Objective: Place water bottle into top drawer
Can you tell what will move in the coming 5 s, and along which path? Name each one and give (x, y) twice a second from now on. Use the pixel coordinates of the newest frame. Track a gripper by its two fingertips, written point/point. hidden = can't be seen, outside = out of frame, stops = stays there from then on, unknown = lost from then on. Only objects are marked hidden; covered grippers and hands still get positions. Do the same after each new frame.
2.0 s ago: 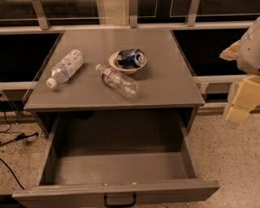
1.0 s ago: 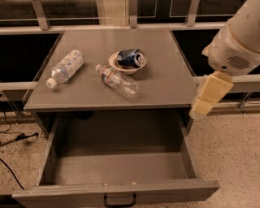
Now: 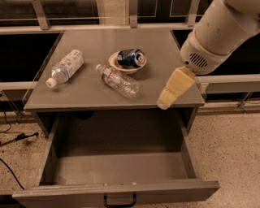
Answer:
robot gripper: (162, 107)/(185, 51) (153, 104)/(179, 50) (145, 100)/(173, 50) (131, 97)/(160, 49) (115, 95)/(144, 50) (107, 97)/(137, 54) (104, 98)/(134, 56) (105, 98)/(134, 59) (105, 100)/(133, 61) (106, 102)/(134, 64) (111, 100)/(131, 70)

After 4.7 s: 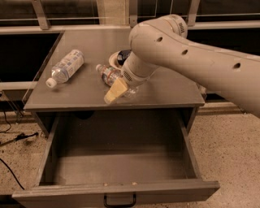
clear water bottle with red-striped label: (119, 81) (119, 81) (119, 80) (118, 76) (120, 66) (122, 56) (126, 55) (125, 57) (123, 62) (123, 74) (124, 94)
robot gripper: (107, 102)/(134, 65) (113, 99)/(129, 73) (117, 96)/(128, 78) (118, 93)/(128, 73) (123, 83)/(133, 63) (130, 75)/(139, 54) (137, 74)/(145, 52) (137, 76)/(145, 54) (135, 83)/(144, 58) (136, 95)/(144, 68) (137, 114)/(144, 88)

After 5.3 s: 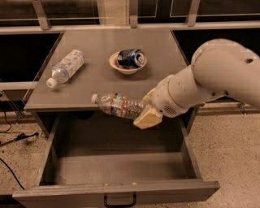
clear water bottle with red-striped label: (124, 107) (123, 108) (121, 120) (119, 137) (117, 148) (115, 152) (115, 155) (116, 158) (116, 158) stops
robot gripper: (137, 126)/(143, 100) (136, 126)/(143, 101) (134, 138)/(139, 113) (133, 153)/(134, 129) (131, 164)/(131, 139) (128, 165)/(127, 143) (129, 168)/(128, 146) (130, 170)/(128, 149) (128, 169)/(127, 149) (126, 168)/(126, 149) (126, 168)/(125, 149)

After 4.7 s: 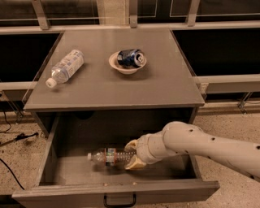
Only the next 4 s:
robot gripper: (126, 168)/(125, 149) (126, 168)/(125, 149) (125, 169)/(124, 150) (125, 168)/(125, 150) (126, 168)/(125, 149) (126, 167)/(125, 148) (123, 167)/(123, 148) (125, 170)/(124, 141) (131, 180)/(126, 130)

